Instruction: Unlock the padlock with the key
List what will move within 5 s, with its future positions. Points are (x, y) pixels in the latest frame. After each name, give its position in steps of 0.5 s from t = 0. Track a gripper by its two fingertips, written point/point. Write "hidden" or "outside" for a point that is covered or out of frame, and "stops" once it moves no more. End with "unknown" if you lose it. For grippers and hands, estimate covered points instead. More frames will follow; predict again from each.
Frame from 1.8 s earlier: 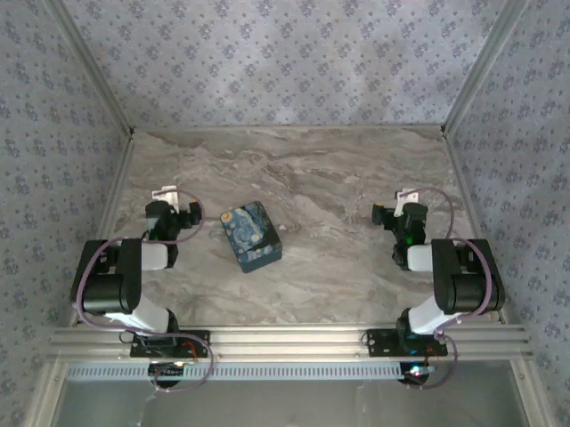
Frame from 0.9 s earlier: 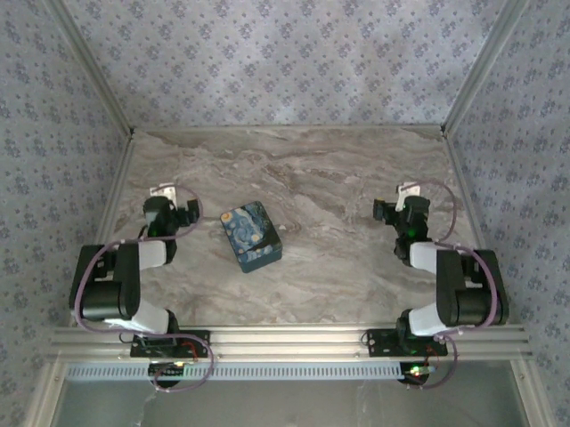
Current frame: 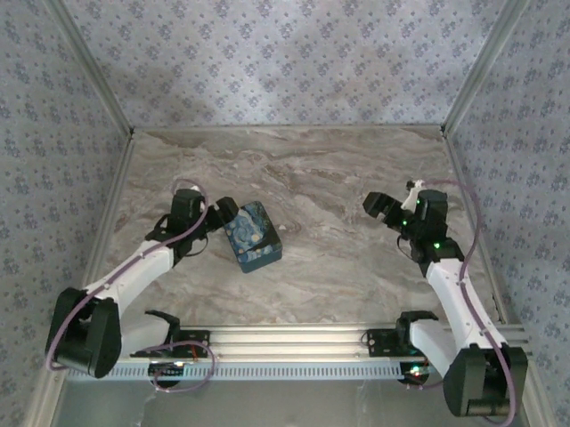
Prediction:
Starry Night tin box: (252, 236) (264, 229) (273, 224) (273, 224) (281, 222) (289, 220) (295, 219) (292, 214) stops
small silver key: (282, 228) hidden hidden hidden hidden hidden (330, 226) stops
robot's left gripper: (213, 218)/(232, 205) (236, 209)/(255, 198) (259, 200)/(279, 194) (245, 234)/(267, 227) (246, 228)/(267, 220) (251, 215)/(271, 207) (274, 211)/(294, 205) (259, 206)/(279, 198) (258, 205)/(278, 198) (258, 196)/(279, 189) (257, 198)/(277, 191)
robot's right gripper: (367, 198)/(388, 209) (336, 226)/(357, 232) (326, 215)/(348, 220) (304, 193)/(323, 197) (286, 198)/(299, 200) (296, 216)/(309, 218) (317, 213)/(331, 216) (303, 207)/(316, 210) (302, 200)/(318, 204) (326, 202)/(339, 206) (327, 221)/(338, 223)

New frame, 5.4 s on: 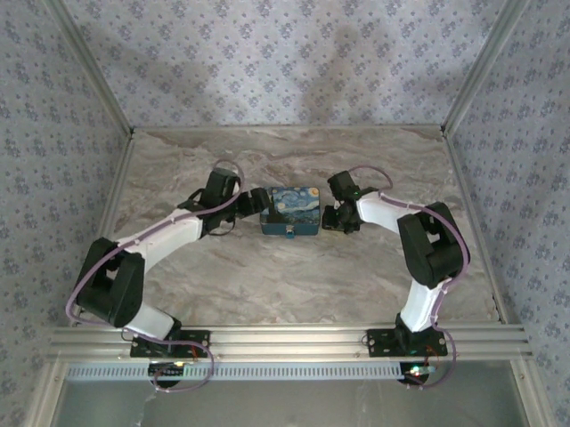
small silver key: (330, 226) (330, 226) hidden hidden hidden hidden hidden (315, 189) stops
robot's left gripper: (245, 207)/(266, 199) (241, 214)/(262, 206) (240, 218)/(260, 209) (239, 220)/(259, 211) (238, 211)/(258, 202) (260, 175)/(273, 170) (292, 180)/(304, 178) (310, 181)/(316, 180) (314, 179)/(314, 179) stops
robot's right gripper: (328, 225)/(338, 227) (330, 225)/(339, 226) (330, 225)/(339, 226) (334, 222)/(335, 222) (335, 203)/(336, 203) (331, 185)/(331, 185) (323, 192)/(324, 192) (319, 195)/(319, 194) (314, 200)/(327, 190) (319, 191)/(329, 184) (317, 188)/(320, 186)

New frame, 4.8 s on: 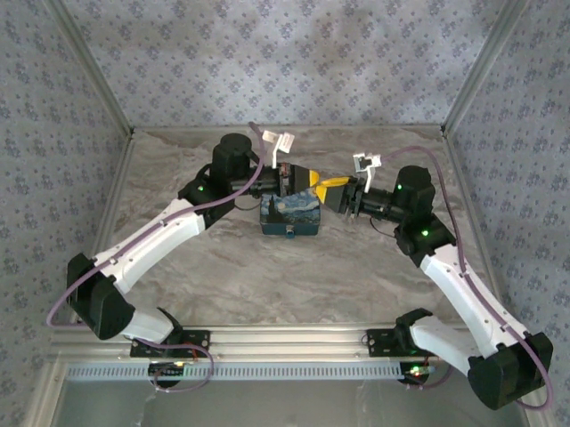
robot's left gripper: (318, 177)/(318, 177) (319, 178)/(319, 178) (300, 173)/(309, 172) (300, 181)/(312, 177) (308, 184)/(318, 180) (313, 180)/(323, 175) (317, 177)/(317, 177) (310, 171)/(310, 171) (308, 166)/(308, 166) (317, 170)/(317, 170) (319, 169)/(319, 169)
robot's right gripper: (317, 189)/(321, 185) (318, 188)/(318, 188) (319, 193)/(319, 192) (322, 191)/(322, 191) (322, 188)/(323, 188) (317, 188)/(318, 188) (315, 186)/(316, 186) (323, 186)/(336, 179) (330, 183)/(336, 182) (319, 177)/(322, 176) (317, 178)/(318, 178)

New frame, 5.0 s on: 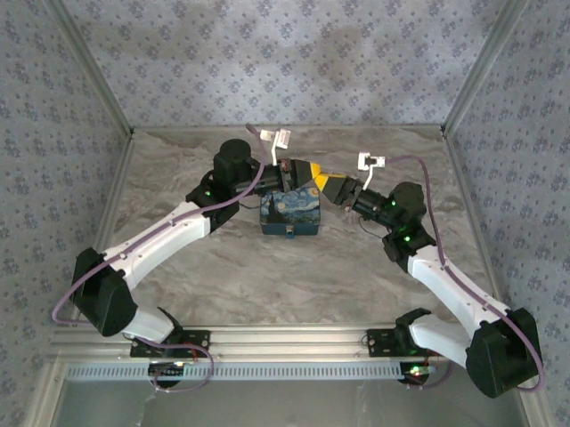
robot's left gripper: (319, 169)/(319, 169) (319, 168)/(319, 168) (318, 167)/(318, 167) (315, 168)/(317, 168) (290, 179)/(301, 179) (275, 242)/(291, 239) (273, 227)/(290, 224) (269, 229)/(293, 226) (274, 236)/(295, 240) (286, 230)/(304, 237) (293, 231)/(308, 240)
robot's right gripper: (316, 178)/(318, 178) (318, 178)/(319, 178) (319, 177)/(319, 177) (319, 178)/(320, 178) (328, 181)/(328, 181) (334, 182)/(335, 182) (333, 183)/(334, 183) (333, 179)/(333, 179) (329, 182)/(330, 182) (326, 185)/(327, 185) (325, 185)/(325, 185)

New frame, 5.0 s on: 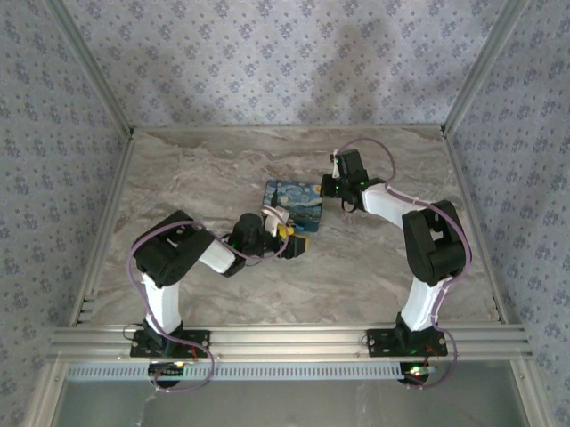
Starry Night tin box: (292, 206) (291, 204) (290, 204) (291, 202) (291, 200) (289, 199) (289, 197) (286, 195) stops
small blue padlock: (290, 227) hidden (288, 226) (289, 224) (289, 222) (289, 220) (289, 219) hidden hidden hidden (282, 216)
robot's left gripper: (293, 231)/(308, 240) (294, 228)/(305, 233) (288, 230)/(299, 234) (279, 226)/(298, 230) (291, 225)/(307, 230) (292, 225)/(307, 229) (280, 224)/(299, 227) (284, 221)/(304, 225) (288, 220)/(305, 224) (285, 220)/(298, 221) (284, 221)/(299, 222)
robot's right gripper: (325, 185)/(325, 185) (325, 184)/(325, 184) (324, 184)/(325, 184) (324, 184)/(325, 184) (322, 186)/(323, 186) (321, 187)/(321, 187) (321, 187)/(322, 187) (318, 188)/(318, 188) (314, 190)/(315, 190) stops

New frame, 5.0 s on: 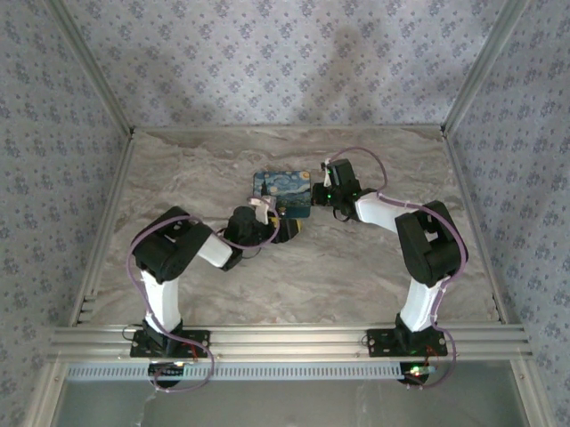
Starry Night tin box: (282, 195) (279, 194) (274, 192) (273, 191) stops
robot's left gripper: (285, 221)/(299, 222) (275, 221)/(295, 223) (278, 218)/(299, 221) (264, 217)/(287, 218) (277, 214)/(296, 215) (275, 212)/(291, 212) (277, 213)/(292, 213) (278, 212)/(290, 211) (281, 211)/(291, 209) (279, 211)/(286, 209) (278, 212)/(283, 211)
robot's right gripper: (315, 192)/(315, 192) (312, 194)/(312, 194) (305, 197)/(306, 197) stops

